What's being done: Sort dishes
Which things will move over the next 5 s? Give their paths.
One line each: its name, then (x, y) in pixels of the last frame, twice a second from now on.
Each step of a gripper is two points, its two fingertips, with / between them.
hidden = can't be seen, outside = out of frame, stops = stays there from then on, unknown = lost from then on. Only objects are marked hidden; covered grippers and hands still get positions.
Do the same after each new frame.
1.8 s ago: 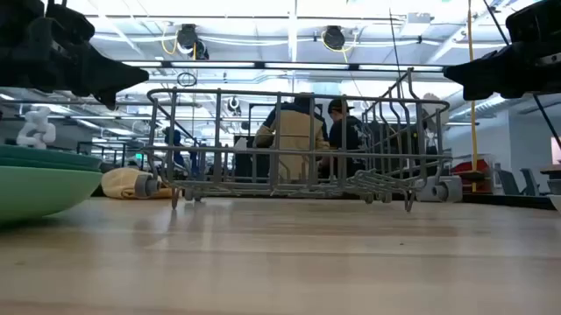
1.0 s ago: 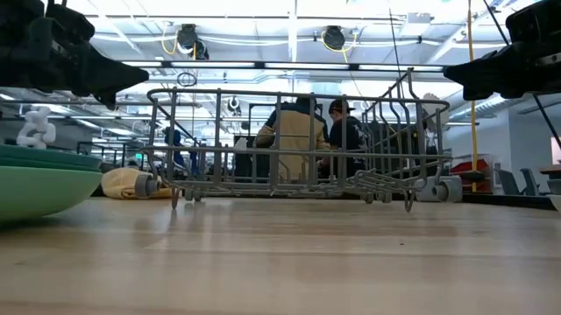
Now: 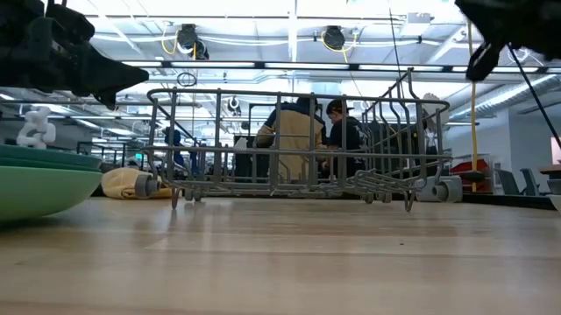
teal plate: (31, 161) (31, 161) (31, 161) (31, 161) (31, 161) (31, 161) (31, 161) (31, 160) (42, 147) (55, 135) (56, 127)
dark green plate: (31, 172) (31, 172) (31, 172) (31, 172) (31, 172) (31, 172) (31, 172) (31, 172) (42, 166) (55, 156) (56, 151)
light green plate: (31, 191) (31, 191) (31, 191) (31, 191) (31, 191) (31, 191) (31, 191) (31, 191) (44, 192) (56, 179) (58, 172)
robot's left gripper: (147, 77)/(146, 76) (148, 77)/(147, 75) (140, 15)/(138, 12) outside (136, 63)/(134, 60) (128, 75)/(109, 57) (86, 158)/(59, 146) (79, 189)/(50, 185) (70, 188)/(63, 187) (94, 136)/(89, 135) (95, 117)/(89, 115)

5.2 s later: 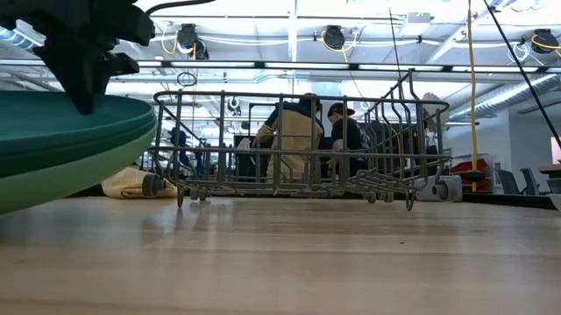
teal plate: (54, 125) (60, 125) (60, 124) (59, 123) (58, 122) (59, 121) (62, 118) (62, 118) (58, 130) (54, 142) (51, 152)
dark green plate: (54, 151) (60, 151) (60, 148) (59, 147) (58, 145) (59, 144) (62, 140) (62, 140) (58, 150) (54, 161) (51, 170)
light green plate: (56, 171) (61, 172) (62, 171) (61, 169) (60, 168) (60, 167) (63, 163) (64, 163) (60, 173) (56, 183) (53, 192)
robot's left gripper: (95, 117)/(88, 115) (100, 115)/(95, 114) (101, 114)/(96, 113) (102, 113)/(97, 111) (96, 113)/(92, 112) (96, 113)/(91, 112) (102, 111)/(97, 109) (106, 110)/(101, 107) (109, 108)/(104, 106) (114, 106)/(103, 101) (110, 99)/(104, 95)
robot's right gripper: outside outside (140, 33)/(148, 46) (134, 66)/(145, 76) (153, 53)/(160, 65) (158, 21)/(170, 41) (142, 85)/(168, 102) (152, 94)/(174, 108) (155, 99)/(158, 101) (148, 93)/(148, 93) (121, 81)/(137, 92)

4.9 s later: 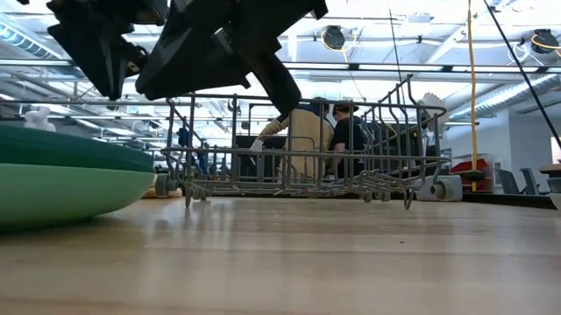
teal plate: (51, 152) (51, 152) (51, 152) (51, 155) (51, 157) (52, 153) (56, 151) (62, 149) (68, 148) (70, 150) (70, 154)
dark green plate: (51, 170) (51, 170) (51, 170) (51, 170) (51, 171) (52, 173) (56, 173) (62, 171) (68, 170) stops
light green plate: (53, 192) (53, 192) (53, 192) (53, 192) (53, 192) (54, 192) (58, 193) (64, 194) (70, 195) stops
robot's left gripper: (116, 100)/(109, 96) (103, 96)/(96, 92) (103, 96)/(95, 92) (107, 94)/(100, 90) (108, 95)/(101, 90) (109, 95)/(102, 90) (108, 95)/(101, 91) (108, 95)/(101, 91) (108, 95)/(101, 91) (110, 95)/(103, 91) (116, 95)/(109, 90)
robot's right gripper: (141, 86)/(147, 91) (22, 69)/(68, 77) (43, 114)/(66, 111) (59, 142)/(74, 131) (61, 134)/(63, 132) (33, 158)/(41, 153) (22, 178)/(30, 175) (90, 41)/(95, 44) (87, 71)/(99, 78) (95, 126)/(99, 122) (81, 168)/(84, 159)

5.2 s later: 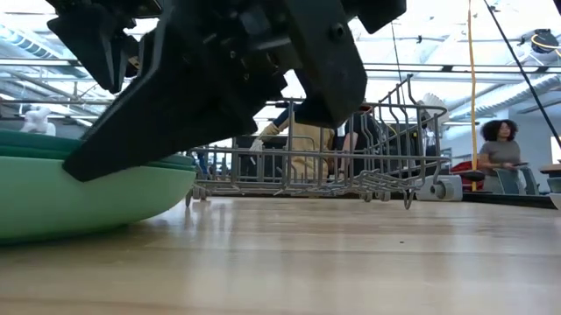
teal plate: (70, 156) (95, 151) (86, 102) (91, 43) (155, 8) (229, 9) (221, 10) (164, 13) (126, 18) (164, 9) (278, 1)
dark green plate: (70, 172) (95, 171) (86, 173) stops
light green plate: (72, 195) (96, 195) (88, 195) stops
robot's left gripper: (117, 94)/(110, 90) (116, 94)/(109, 90) (116, 94)/(109, 90) outside outside outside outside outside outside stops
robot's right gripper: (69, 158)/(72, 152) (48, 138)/(48, 137) outside outside outside outside outside outside outside outside outside

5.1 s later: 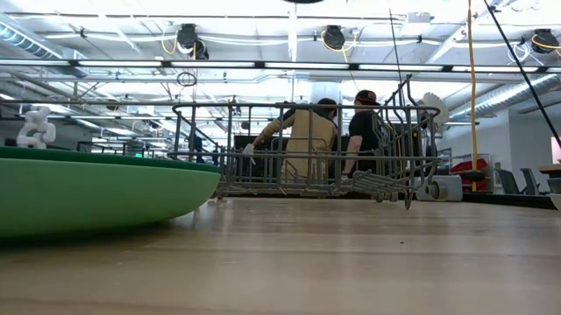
teal plate: (303, 0) (379, 5) (327, 10) (293, 17) (267, 26) (240, 35) (234, 45) (231, 52) (244, 49) (243, 55) (242, 62)

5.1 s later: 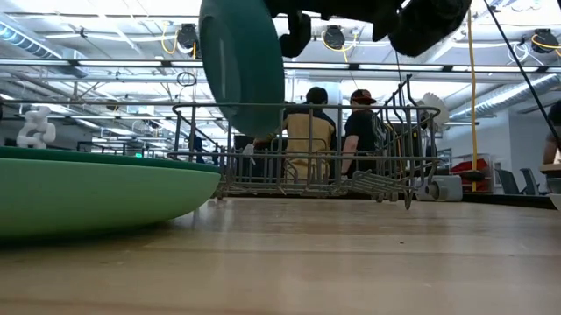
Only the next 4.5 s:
teal plate: (242, 63) (252, 53) (245, 45) (238, 36) (233, 25) (237, 22) (249, 32) (236, 70) (215, 93) (219, 110)
robot's left gripper: outside outside outside (194, 3)/(183, 1) outside outside outside (226, 32)/(228, 28) (216, 50)/(218, 46) (221, 70)/(224, 65)

